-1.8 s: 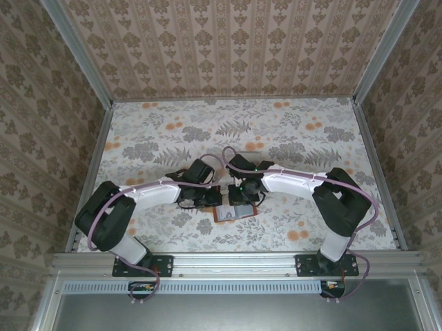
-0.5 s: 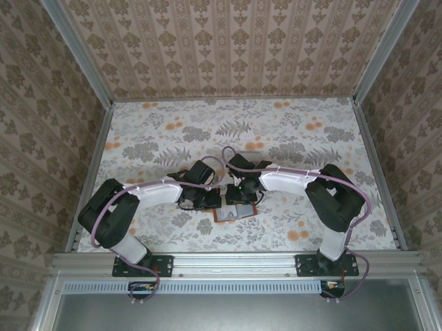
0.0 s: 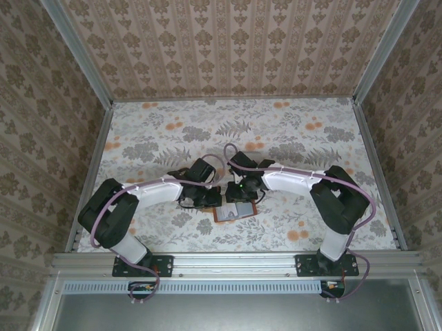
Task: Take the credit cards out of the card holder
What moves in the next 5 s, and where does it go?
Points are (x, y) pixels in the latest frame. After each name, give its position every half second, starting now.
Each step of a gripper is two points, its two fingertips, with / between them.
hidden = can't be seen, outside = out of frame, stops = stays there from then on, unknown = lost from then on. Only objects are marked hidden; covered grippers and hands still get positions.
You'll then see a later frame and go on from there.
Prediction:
white card with gray print: (228, 205) (228, 205) (228, 205) (228, 205) (230, 205) (235, 205) (239, 204) (241, 204) (241, 204) (245, 200) (254, 187)
robot's right gripper: (230, 200)/(235, 200) (232, 200)/(237, 200) (231, 202)/(236, 202) (231, 203)/(235, 204) (231, 202)/(233, 203) (232, 200)/(233, 200) (240, 197)/(241, 198) (244, 198)/(245, 198) (239, 200)/(241, 201) (242, 199)/(243, 200) (255, 186)/(256, 186)

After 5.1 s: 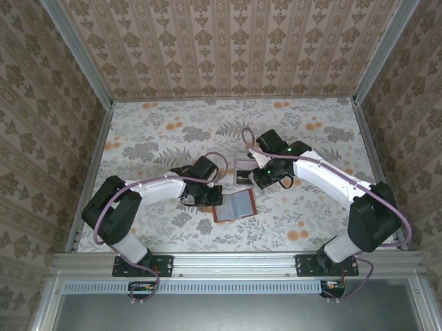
white card with gray print: (257, 183) (263, 172) (258, 160) (254, 154) (250, 157) (249, 162) (248, 164) (248, 164) (248, 164) hidden hidden
robot's left gripper: (220, 203)/(220, 203) (219, 202)/(219, 202) (215, 198)/(215, 198) (211, 198)/(211, 198) (208, 200)/(208, 200) (208, 200)/(208, 200) (208, 199)/(208, 199) (208, 199)/(208, 199) (210, 202)/(211, 202) (211, 207)/(212, 207) (212, 209)/(212, 209)
robot's right gripper: (258, 182)/(259, 181) (262, 170)/(262, 170) (255, 158)/(255, 158) (250, 151)/(250, 151) (248, 156)/(248, 156) (248, 161)/(248, 159) (248, 156)/(248, 153) (249, 154)/(249, 151) (245, 164)/(247, 161) (235, 179)/(236, 178) (225, 195)/(227, 195)

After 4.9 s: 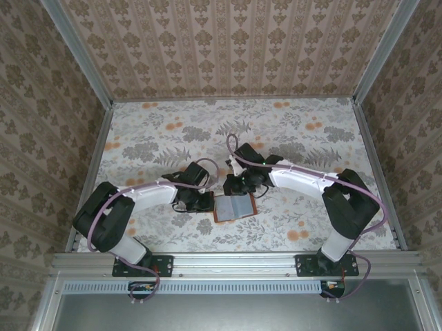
robot's left gripper: (212, 209)/(212, 209) (212, 209)/(212, 209) (212, 210)/(212, 210) (212, 210)/(212, 210) (213, 210)/(213, 210) (213, 210)/(213, 210) (213, 210)/(213, 210) (213, 210)/(213, 210) (214, 209)/(214, 209) (212, 209)/(212, 209) (219, 203)/(219, 203)
robot's right gripper: (225, 193)/(227, 193) (223, 199)/(226, 200) (217, 207)/(222, 207) (221, 207)/(228, 207) (226, 206)/(238, 205) (232, 207)/(244, 204) (240, 206)/(242, 205) (245, 207)/(250, 206) (249, 207)/(258, 205) (251, 208)/(259, 207) (241, 206)/(248, 205)

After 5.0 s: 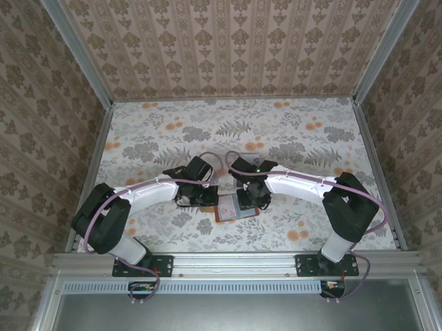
pale pink patterned card: (227, 207) (227, 207) (227, 207) (228, 206) (229, 206) (229, 205) (230, 205) (231, 205) (234, 204) (241, 205) (239, 205)
robot's right gripper: (245, 207)/(252, 205) (233, 205)/(237, 205) (230, 206)/(233, 206) (231, 206)/(236, 206) (233, 204)/(238, 204) (233, 201)/(238, 202) (231, 203)/(236, 203) (232, 202)/(234, 203) (235, 199)/(236, 199) (245, 198)/(245, 198) (241, 198)/(243, 198)

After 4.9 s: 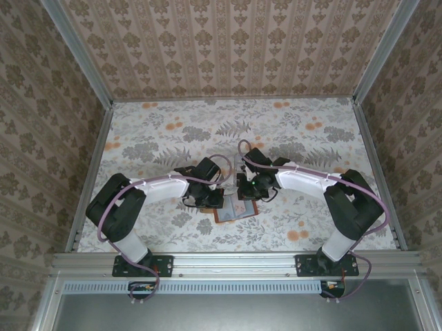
pale pink patterned card: (239, 205) (238, 204) (241, 198) (245, 192) (252, 180) (257, 172) (254, 162) (253, 158) (252, 162) (250, 164) (248, 165)
robot's left gripper: (220, 207)/(220, 207) (219, 207)/(219, 207) (214, 208)/(214, 208) (214, 207)/(214, 207) (213, 206)/(213, 206) (212, 204)/(212, 204) (209, 198)/(210, 198) (206, 198)/(206, 198) stops
robot's right gripper: (240, 198)/(243, 198) (239, 200)/(240, 200) (235, 203)/(236, 203) (242, 191)/(242, 191) (249, 178)/(249, 178) (253, 169)/(253, 169) (250, 157)/(250, 156) (249, 156)/(249, 156) (249, 162)/(249, 162) (247, 164)/(247, 164) (245, 163)/(245, 163)

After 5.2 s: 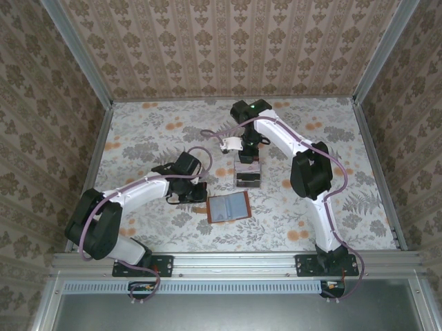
robot's left gripper: (204, 199)/(205, 199) (205, 200)/(205, 200) (208, 203)/(208, 203) (211, 204)/(211, 204) (206, 208)/(206, 208) stops
robot's right gripper: (245, 163)/(245, 162) (246, 164)/(246, 161) (245, 164)/(246, 160) (237, 173)/(238, 172) (221, 188)/(224, 188) (214, 202)/(218, 202) (209, 208)/(213, 208) (211, 208)/(220, 208) (215, 208)/(228, 206) (224, 207)/(237, 204) (234, 207)/(238, 206)

